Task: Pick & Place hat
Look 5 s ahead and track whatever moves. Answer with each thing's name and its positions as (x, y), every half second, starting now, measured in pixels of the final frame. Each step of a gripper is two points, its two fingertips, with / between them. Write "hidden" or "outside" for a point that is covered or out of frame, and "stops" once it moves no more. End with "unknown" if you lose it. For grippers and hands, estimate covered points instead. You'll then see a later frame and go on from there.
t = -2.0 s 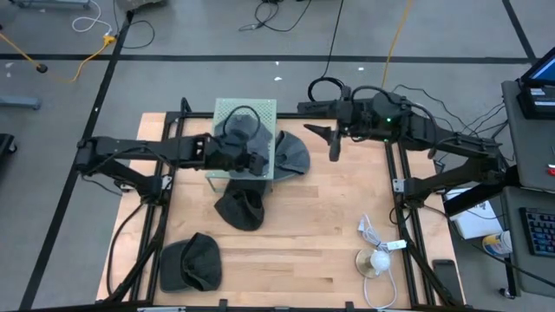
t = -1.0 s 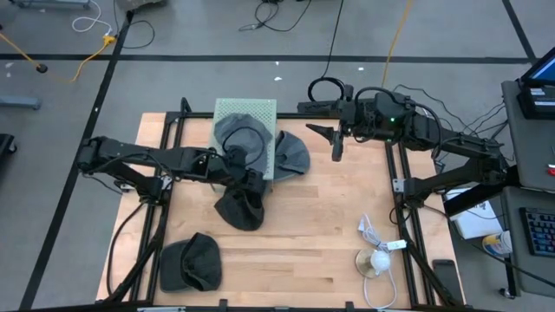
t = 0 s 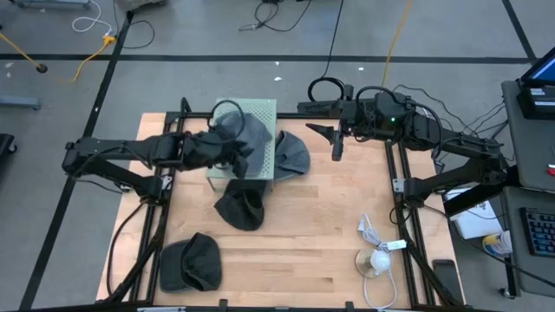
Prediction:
robot's left gripper: (249, 141)/(254, 148) (248, 132)/(250, 141) (246, 143)/(247, 153) (244, 144)/(245, 154) (250, 138)/(254, 148) (246, 142)/(249, 151) (239, 138)/(240, 148) (228, 143)/(228, 153) (223, 147)/(223, 156) stops
robot's right gripper: (306, 123)/(309, 112) (306, 123)/(309, 111) (306, 120)/(309, 108) (306, 120)/(309, 108) (306, 121)/(309, 109) (307, 126)/(309, 115) (298, 150)/(301, 128) (296, 172)/(296, 152) (297, 179)/(297, 161) (297, 183)/(296, 167) (292, 178)/(291, 163)

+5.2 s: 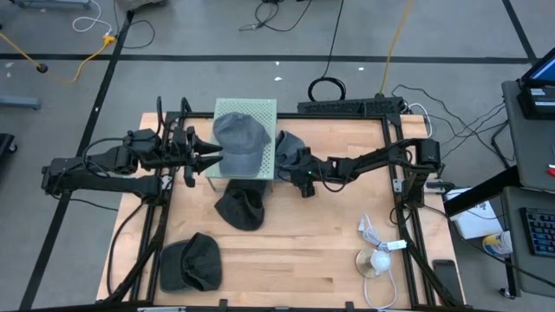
gray baseball cap: (284, 157) (288, 154) (312, 153) (317, 161) (323, 169) (320, 177) (317, 186) (314, 194) (315, 198) stops
robot's left gripper: (223, 148)/(223, 157) (223, 149)/(223, 158) (223, 149)/(223, 158) (223, 149)/(223, 158) (223, 149)/(224, 158) (223, 149)/(224, 158) (230, 160)/(229, 168) (251, 165)/(249, 175) (270, 171)/(268, 182) (281, 186)/(278, 197) (281, 184)/(280, 192)
robot's right gripper: (291, 176)/(290, 165) (297, 167)/(297, 166) (317, 167)/(317, 166) (325, 167)/(325, 167) (330, 171)/(330, 170) (331, 184)/(331, 184) (331, 186)/(331, 186) (329, 189)/(328, 189) stops

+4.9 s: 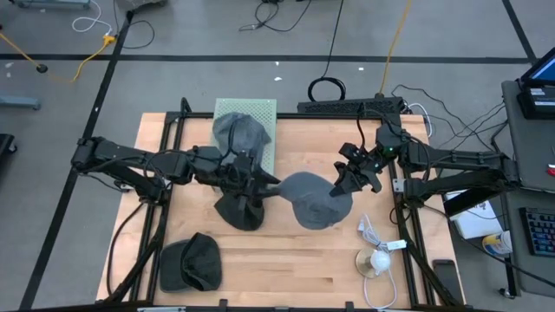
gray baseball cap: (316, 200) (316, 200) (320, 193) (315, 185) (294, 175) (263, 164) (253, 158) (267, 161) (276, 168) (296, 180) (350, 225)
robot's left gripper: (281, 183)/(280, 192) (280, 190)/(280, 191) (281, 185)/(281, 185) (281, 179)/(280, 179) (250, 162)/(250, 162) (224, 165)/(224, 165) (221, 175)/(222, 175) (239, 181)/(239, 181) (238, 183)/(239, 184) (248, 197)/(250, 202) (274, 210)/(274, 215)
robot's right gripper: (330, 193)/(330, 193) (330, 193)/(330, 193) (345, 187)/(334, 182) (343, 165)/(334, 158) (339, 161)/(331, 155) (326, 154)/(322, 147) (306, 156)/(308, 151) (293, 170)/(296, 165) (300, 179)/(300, 178) (333, 187)/(333, 187) (352, 213)/(352, 213)

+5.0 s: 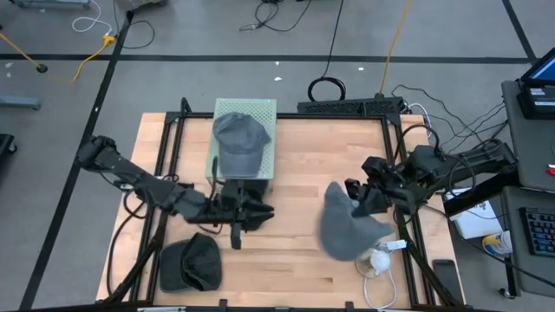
gray baseball cap: (350, 225) (345, 216) (328, 214) (310, 213) (293, 211) (283, 205) (269, 208) (241, 205) (225, 180) (220, 160) (231, 157)
robot's left gripper: (274, 210)/(274, 215) (279, 207)/(277, 212) (278, 198)/(272, 206) (279, 201)/(269, 214) (276, 207)/(268, 217) (269, 212)/(268, 212) (242, 226)/(241, 226) (215, 217)/(215, 217) (210, 197)/(209, 197) (205, 179)/(205, 179) (220, 179)/(219, 180)
robot's right gripper: (352, 213)/(352, 213) (343, 213)/(343, 213) (324, 220)/(324, 220) (313, 215)/(313, 215) (304, 199)/(304, 199) (316, 199)/(311, 197) (317, 171)/(316, 169) (304, 153)/(301, 137) (283, 150)/(284, 136) (272, 168)/(270, 154) (268, 184)/(262, 169)

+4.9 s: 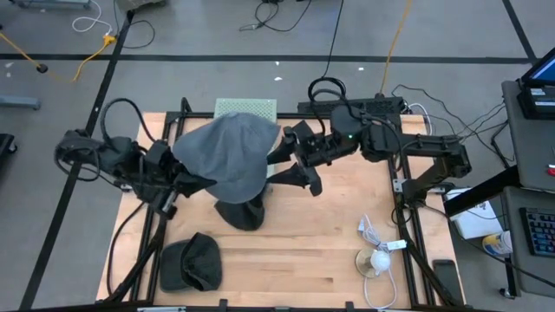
gray baseball cap: (228, 157) (241, 159) (257, 172) (270, 183) (282, 192) (291, 201) (289, 202) (287, 203) (279, 204) (250, 203) (234, 187)
robot's left gripper: (217, 180)/(217, 180) (228, 176)/(228, 176) (232, 175)/(228, 183) (234, 173)/(228, 186) (236, 176)/(227, 197) (249, 180)/(242, 199) (257, 187)/(250, 204) (252, 198)/(251, 199) (247, 200)/(247, 200) (232, 196)/(231, 197) (226, 188)/(225, 189)
robot's right gripper: (268, 180)/(262, 165) (271, 195)/(265, 185) (275, 195)/(274, 195) (309, 213)/(309, 213) (324, 221)/(324, 221) (324, 221)/(324, 221) (324, 221)/(324, 221) (320, 218)/(320, 217) (332, 212)/(330, 204) (339, 193)/(337, 183) (336, 190)/(335, 179)

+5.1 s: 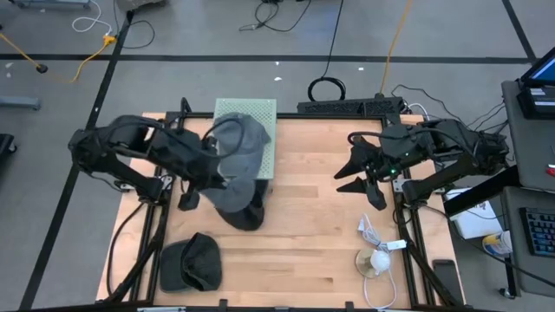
gray baseball cap: (232, 183) (234, 171) (236, 161) (237, 152) (238, 142) stops
robot's left gripper: (226, 185)/(226, 186) (229, 158)/(229, 159) (233, 129)/(233, 131) (240, 116)/(240, 117) (240, 108)/(240, 110) (234, 111)/(234, 112) (238, 114)/(239, 117) (234, 107)/(239, 118) (231, 110)/(243, 120) (233, 120)/(245, 126) (245, 135)/(252, 139)

